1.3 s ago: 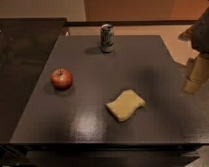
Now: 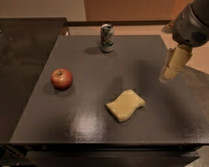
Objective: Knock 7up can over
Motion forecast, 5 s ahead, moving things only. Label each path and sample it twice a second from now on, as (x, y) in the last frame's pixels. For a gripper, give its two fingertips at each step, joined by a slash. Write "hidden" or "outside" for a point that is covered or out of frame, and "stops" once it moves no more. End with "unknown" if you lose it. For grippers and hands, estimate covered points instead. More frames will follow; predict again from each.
green and silver 7up can: (107, 38) (107, 38) (107, 38) (107, 38) (107, 38) (107, 38) (107, 38) (107, 38) (108, 37) (110, 36) (114, 37)
robot gripper: (164, 80)/(163, 30) (149, 70)/(151, 26) (133, 60)/(140, 23) (125, 57)/(133, 24) (117, 53)/(127, 25) (110, 51)/(121, 25) (106, 49)/(116, 27) (104, 46)/(109, 32) (105, 42)/(107, 36) (107, 40)/(108, 34) (111, 41)/(113, 35)

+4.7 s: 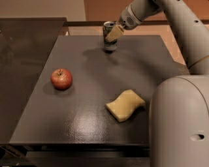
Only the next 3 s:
green and silver 7up can: (110, 36) (116, 38) (122, 40) (126, 45) (128, 48) (128, 50) (126, 52)
robot gripper: (107, 40)/(109, 34) (113, 42)/(115, 36) (120, 44)/(120, 38) (124, 49)/(124, 42) (127, 53)/(127, 46) (127, 57)/(127, 49) (126, 58)/(126, 50)

